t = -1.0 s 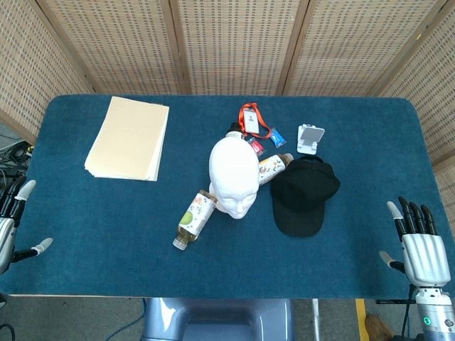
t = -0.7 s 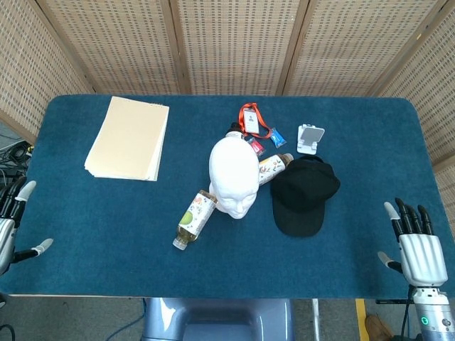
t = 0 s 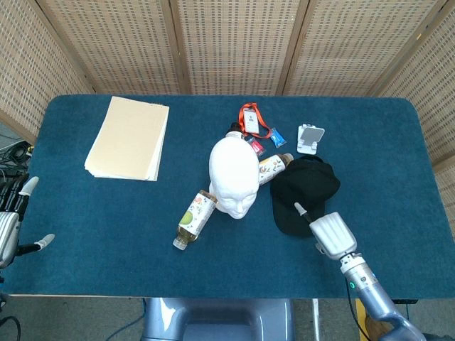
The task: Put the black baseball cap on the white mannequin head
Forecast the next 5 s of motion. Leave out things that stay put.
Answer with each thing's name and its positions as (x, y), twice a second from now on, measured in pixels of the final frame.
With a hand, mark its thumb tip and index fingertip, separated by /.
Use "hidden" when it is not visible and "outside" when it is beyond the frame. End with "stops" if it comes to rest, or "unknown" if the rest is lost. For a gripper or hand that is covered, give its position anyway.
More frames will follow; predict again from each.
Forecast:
black baseball cap: (304, 193) (304, 193) (304, 193) (304, 187) (302, 174) (300, 166) (301, 162) (310, 160) (328, 150) (341, 134) (318, 105)
right robot hand: (313, 242)/(296, 204) (295, 232)/(286, 215) (291, 226)/(282, 215) (293, 220)/(286, 209) (296, 208)/(290, 195) (302, 193)/(297, 179) (302, 190)/(297, 178) (314, 188)/(309, 175) (342, 180)/(336, 168) (359, 169)/(353, 154) (342, 147)/(334, 130)

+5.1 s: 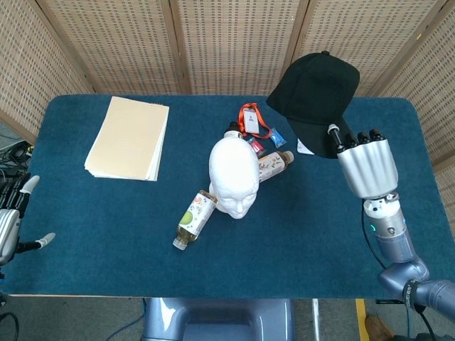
black baseball cap: (315, 102) (258, 128) (241, 145) (231, 159) (229, 164) (233, 169) (236, 170) (240, 172) (243, 179) stops
right robot hand: (340, 144)/(331, 126) (286, 169)/(279, 150) (262, 185)/(258, 168) (246, 195)/(241, 180) (242, 199)/(238, 185) (243, 204)/(239, 192) (246, 204)/(242, 193) (252, 203)/(245, 190) (257, 204)/(243, 185) (266, 216)/(244, 189) (295, 223)/(270, 190)

